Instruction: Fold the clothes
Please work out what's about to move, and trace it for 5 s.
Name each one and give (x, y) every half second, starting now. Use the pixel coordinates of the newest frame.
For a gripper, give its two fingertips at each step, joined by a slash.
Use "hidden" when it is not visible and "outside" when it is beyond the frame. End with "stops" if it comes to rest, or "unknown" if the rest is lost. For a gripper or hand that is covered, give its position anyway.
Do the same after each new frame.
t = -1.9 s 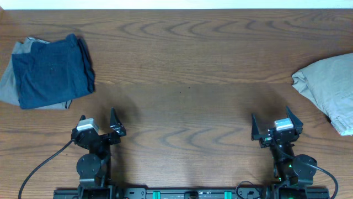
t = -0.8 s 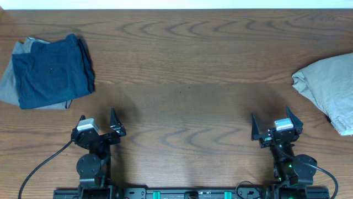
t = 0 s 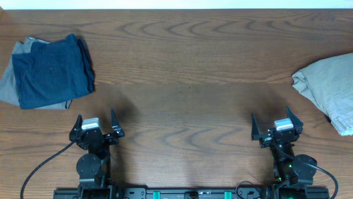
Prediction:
navy blue shorts: (53, 72) (53, 72) (53, 72) (53, 72) (53, 72) (53, 72) (85, 66) (128, 57) (171, 49) (153, 108) (155, 106)
folded grey shorts: (39, 75) (39, 75) (39, 75) (39, 75) (39, 75) (39, 75) (42, 74) (46, 72) (50, 71) stops
robot's left gripper: (82, 116)/(111, 110) (85, 116)/(113, 110) (83, 112)/(112, 105) (94, 107)/(123, 102) (71, 78)/(100, 67) (56, 54)/(79, 41) (75, 55)/(77, 54) (77, 22)/(78, 22) (133, 12)/(134, 12) (127, 39)/(133, 37) (107, 47)/(124, 42)
robot's right gripper: (253, 114)/(284, 107) (253, 113)/(283, 108) (255, 105)/(285, 101) (255, 95)/(283, 94) (255, 96)/(282, 95) (255, 101)/(280, 100) (256, 102)/(276, 103) (258, 97)/(278, 98) (267, 95)/(290, 99) (269, 95)/(294, 98) (268, 99)/(294, 103)

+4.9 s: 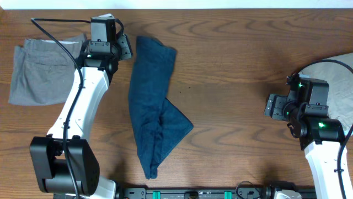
navy blue shorts: (155, 106) (155, 106) (157, 105) (159, 103) (156, 96) (150, 83) (144, 71) (156, 89) (176, 116) (184, 125) (184, 125)
robot's left gripper: (108, 47)/(124, 42) (126, 58)/(135, 56) (142, 63)/(143, 63) (168, 81)/(172, 80) (164, 79)/(178, 79) (140, 78)/(153, 76) (147, 63)/(148, 63) (171, 62)/(172, 62) (176, 69)/(184, 70) (134, 89)/(153, 86) (137, 90)/(156, 86)
robot's right gripper: (268, 99)/(294, 103) (268, 100)/(293, 104) (268, 100)/(293, 104) (268, 100)/(293, 104) (267, 100)/(293, 104) (267, 100)/(293, 104) (268, 100)/(293, 104) (268, 100)/(293, 104) (265, 94)/(292, 98) (243, 105)/(265, 107) (239, 105)/(256, 106)

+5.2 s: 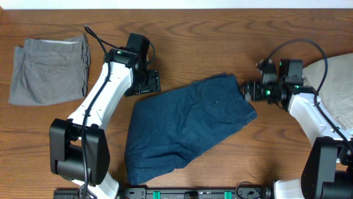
navy blue shorts: (184, 125) (184, 125) (184, 125) (184, 125) (184, 125) (184, 122) (202, 90) (230, 89) (242, 88) (242, 88) (237, 85)
robot's left gripper: (137, 92)/(156, 88) (137, 92)/(156, 89) (137, 92)/(156, 89) (137, 92)/(156, 89) (137, 92)/(156, 89) (137, 92)/(156, 89) (138, 83)/(157, 79) (143, 85)/(162, 81) (168, 73)/(189, 71) (187, 74)/(200, 73) (191, 67)/(192, 67)
robot's right gripper: (238, 85)/(256, 83) (223, 79)/(238, 77) (228, 78)/(228, 78) (232, 68)/(236, 68) (226, 78)/(233, 78) (227, 76)/(227, 76) (252, 27)/(252, 27) (308, 93)/(308, 93) (315, 96)/(315, 96) (315, 97)/(315, 97) (302, 77)/(302, 77)

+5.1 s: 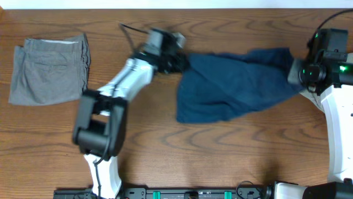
navy blue shorts: (236, 84) (223, 28) (223, 52) (219, 69) (218, 74) (218, 74) (212, 76) (191, 79) (164, 72) (164, 73) (164, 79)
robot's left gripper: (183, 56)/(184, 56) outside (139, 63)/(139, 63) (136, 68)/(146, 65) (163, 96)/(177, 92) (189, 129)/(205, 122) (198, 136)/(198, 136) (107, 80)/(110, 77) (114, 104)/(130, 90) (146, 134)/(155, 129) (144, 146)/(144, 145)
robot's right gripper: (296, 65)/(296, 65) (286, 26)/(286, 26) (261, 77)/(261, 77) (224, 93)/(231, 89) (268, 81)/(283, 81) (279, 82)/(294, 83) (279, 83)/(294, 84) (276, 86)/(293, 88) (273, 84)/(290, 86) (272, 85)/(290, 86) (254, 84)/(270, 85)

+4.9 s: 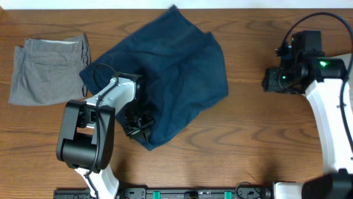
navy blue shorts: (164, 78) (162, 84) (160, 84) (161, 83) (166, 81) (166, 83) (166, 88) (166, 90) (179, 96) (188, 97) (196, 95)
robot's left gripper: (146, 144)/(147, 143) (128, 134)/(129, 134) (114, 126)/(115, 126) (112, 123)/(113, 123) (111, 116)/(112, 115) (112, 125)/(112, 124) (112, 134)/(112, 134) (105, 139)/(117, 131) (105, 107)/(117, 97) (119, 102)/(129, 93) (135, 87)/(137, 85)
robot's right gripper: (260, 83)/(276, 85) (226, 96)/(239, 99) (213, 90)/(224, 93) (210, 87)/(210, 87) (226, 69)/(234, 68) (240, 107)/(251, 106) (228, 133)/(239, 134) (239, 134)/(239, 134) (260, 134)/(260, 134) (268, 134)/(269, 135) (264, 119)/(273, 122)

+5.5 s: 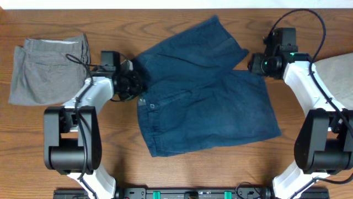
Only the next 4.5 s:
navy blue shorts: (203, 94) (205, 95) (207, 97) (212, 103) stops
robot's left gripper: (144, 89)/(146, 88) (145, 91)/(148, 90) (145, 91)/(147, 89) (143, 85)/(148, 83) (127, 112)/(141, 107) (131, 137)/(144, 128) (148, 155)/(159, 144) (150, 162)/(160, 151) (154, 150)/(155, 149) (157, 151)/(158, 151)
robot's right gripper: (249, 64)/(262, 67) (231, 59)/(244, 61) (246, 74)/(246, 74) (260, 89)/(270, 93) (266, 98)/(293, 113) (257, 133)/(277, 155) (255, 146)/(271, 170) (256, 146)/(271, 171) (255, 148)/(271, 173) (256, 152)/(271, 176)

